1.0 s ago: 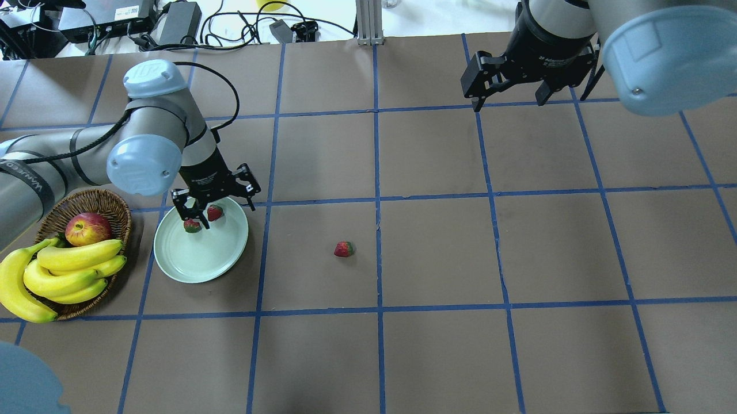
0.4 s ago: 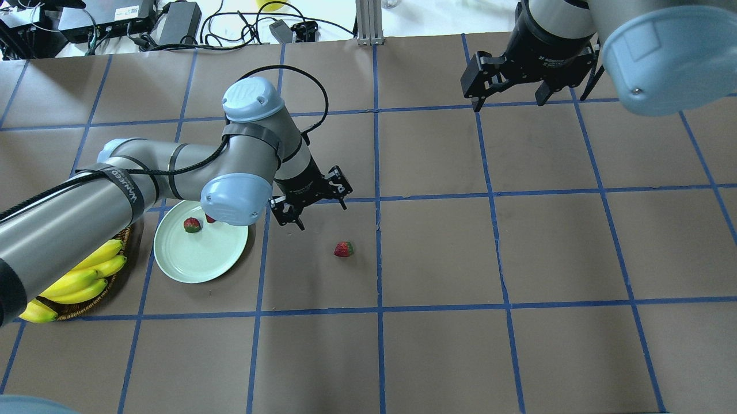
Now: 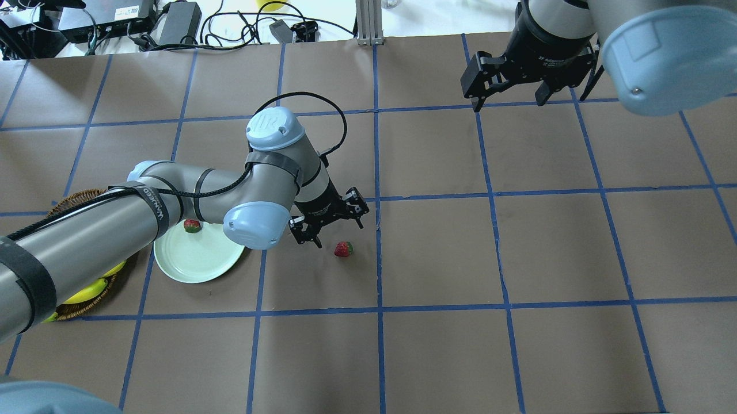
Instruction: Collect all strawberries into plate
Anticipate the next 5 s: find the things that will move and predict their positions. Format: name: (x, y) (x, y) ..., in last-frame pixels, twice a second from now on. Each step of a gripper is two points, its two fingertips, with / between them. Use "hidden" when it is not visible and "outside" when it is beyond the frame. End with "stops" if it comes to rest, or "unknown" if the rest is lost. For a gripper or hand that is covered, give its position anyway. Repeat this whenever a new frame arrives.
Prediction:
red strawberry: (343, 250) (343, 250) (342, 248) (331, 224) (263, 195) (208, 215) (206, 229) stops
robot's left gripper: (321, 242)/(358, 224) (326, 255)/(358, 239) (335, 253)/(352, 244) (313, 218)/(331, 211) (224, 192)/(243, 187) (200, 218)/(221, 214) (179, 201)/(224, 191) (173, 151)/(224, 139) (156, 153)/(214, 142) (144, 155)/(205, 145) (146, 159)/(206, 150)

